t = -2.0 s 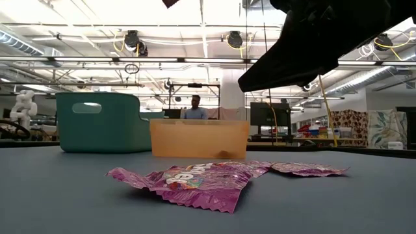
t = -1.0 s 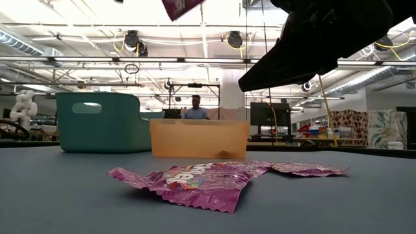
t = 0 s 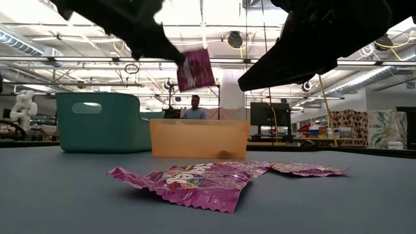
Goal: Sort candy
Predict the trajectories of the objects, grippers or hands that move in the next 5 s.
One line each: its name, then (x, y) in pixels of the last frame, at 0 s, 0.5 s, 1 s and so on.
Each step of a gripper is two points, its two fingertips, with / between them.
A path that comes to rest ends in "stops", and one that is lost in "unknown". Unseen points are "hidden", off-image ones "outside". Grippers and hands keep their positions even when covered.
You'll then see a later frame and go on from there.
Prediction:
purple Skittles packet: (194, 70) (194, 112) hidden hidden hidden hidden hidden hidden hidden hidden hidden
purple Skittles packet: (306, 169) (306, 169) (303, 169) (300, 168) (297, 168) (300, 151) (304, 135) (305, 131) (306, 127) (300, 106) (277, 49)
robot's left gripper: (183, 59)/(183, 59) (185, 103)/(185, 103) (185, 109)/(188, 109) (193, 99)/(197, 98) (195, 95)/(199, 94) (211, 66)/(211, 63) (220, 61)/(217, 58) (268, 109)/(274, 117) (273, 116)/(276, 119) (276, 81)/(276, 81) (252, 30)/(252, 30)
robot's right gripper: (240, 85)/(241, 88) (271, 114)/(269, 117) (355, 158)/(341, 157) (344, 174)/(336, 169) (336, 175)/(335, 175) (319, 140)/(319, 140) (302, 102)/(302, 102) (300, 93)/(300, 93) (299, 91)/(299, 91) (297, 78)/(297, 78) (306, 24)/(302, 37)

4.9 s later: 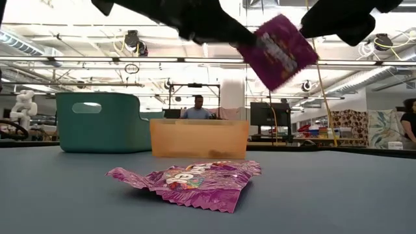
purple Skittles packet: (278, 51) (273, 41) (264, 40) (294, 142) (301, 167) (300, 167) (296, 166) (297, 147) (295, 164) (295, 164) (289, 164)
robot's left gripper: (254, 39)/(254, 39) (247, 28)/(248, 28) (247, 29)/(247, 29) outside (221, 44)/(221, 37) (230, 60)/(232, 54) (230, 60)/(231, 55) (250, 72)/(252, 67) (254, 132)/(258, 145) (256, 137)/(261, 147) (255, 139)/(259, 150)
robot's right gripper: (303, 26)/(300, 36) (296, 37)/(295, 47) (294, 41)/(294, 42) outside (329, 107)/(326, 109) (344, 179)/(329, 171) (331, 178)/(331, 177) (316, 134)/(316, 134) (306, 118)/(306, 118) (314, 148)/(312, 147) (318, 172)/(313, 167)

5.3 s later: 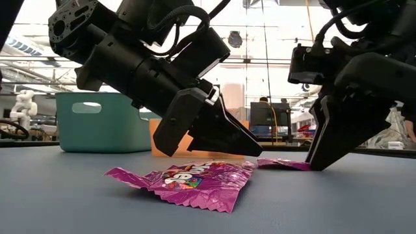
purple Skittles packet: (286, 164) (285, 165) (284, 165) (286, 166) (293, 166) (301, 167) (300, 163) (295, 155) (292, 107) (291, 50) (289, 4)
purple Skittles packet: (222, 169) (220, 169) (218, 168) (216, 168) (213, 169) stops
robot's left gripper: (254, 140)/(259, 150) (254, 141)/(258, 152) (256, 152)/(260, 157) (254, 161)/(254, 166) (264, 153)/(262, 156) (267, 170)/(267, 175) (271, 160)/(271, 160) (286, 143)/(286, 143) (285, 142)/(286, 142) (257, 65)/(261, 62) (227, 80)/(231, 82)
robot's right gripper: (316, 176)/(312, 172) (317, 174)/(317, 174) (320, 173)/(320, 173) (325, 164)/(325, 164) (329, 164)/(325, 163) (326, 161)/(317, 159) (346, 138)/(330, 134) (327, 158)/(320, 149) (321, 165)/(320, 164) (309, 90)/(309, 90) outside

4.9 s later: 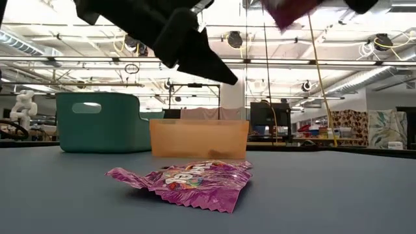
purple Skittles packet: (289, 4) hidden hidden hidden hidden (266, 1) (245, 25) (231, 68) (226, 94) (221, 107) hidden
robot's left gripper: (231, 79)/(235, 81) (219, 67)/(219, 64) (213, 60)/(211, 56) (213, 61)/(211, 56) (211, 65)/(208, 61) (205, 73)/(202, 71) (191, 92)/(185, 94) (187, 97)/(178, 98) stops
robot's right gripper: outside outside outside outside outside outside (261, 33)/(261, 33) (242, 74)/(242, 74) (239, 105)/(239, 105) (237, 109)/(237, 109) (231, 113)/(233, 115)

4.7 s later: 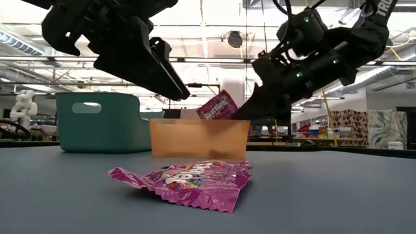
purple Skittles packet: (211, 168) (211, 168) (211, 168) (211, 168) (210, 168) (219, 162) (229, 156) (237, 154) (239, 168) (240, 168) (242, 164)
robot's left gripper: (188, 96)/(179, 96) (188, 96)/(180, 94) (180, 144)/(169, 151) (190, 146)/(186, 149) (189, 165)/(183, 171) (190, 173)/(185, 180) (187, 158)/(180, 164) (199, 130)/(198, 134) (205, 135)/(203, 137) (203, 144)/(198, 145) (203, 147)/(199, 148)
robot's right gripper: (233, 117)/(233, 117) (231, 98)/(234, 103) (290, 31)/(283, 44) (262, 127)/(259, 131) (242, 163)/(243, 162) (241, 163)/(242, 164) (241, 154)/(241, 154) (242, 117)/(242, 117) (256, 134)/(256, 135) (258, 166)/(254, 164) (255, 171)/(255, 170)

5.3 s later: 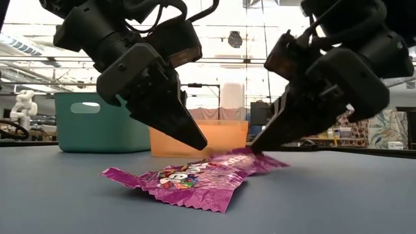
purple Skittles packet: (244, 162) (237, 150) (242, 150) (238, 117) (233, 52) (217, 9) (216, 1) hidden hidden hidden (203, 24)
robot's left gripper: (204, 143)/(203, 146) (204, 145)/(201, 148) (211, 169)/(209, 170) (204, 125)/(204, 125) (208, 57)/(208, 57) (198, 6)/(198, 6) outside outside outside outside (188, 32)/(188, 32)
robot's right gripper: (251, 149)/(251, 149) (247, 126)/(247, 126) (246, 125)/(246, 125) (260, 80)/(259, 84) (274, 88)/(272, 94) (283, 61)/(279, 70) (279, 52)/(278, 61) (280, 54)/(278, 62) (281, 57)/(279, 65) (281, 57)/(279, 65) (285, 70)/(283, 75)

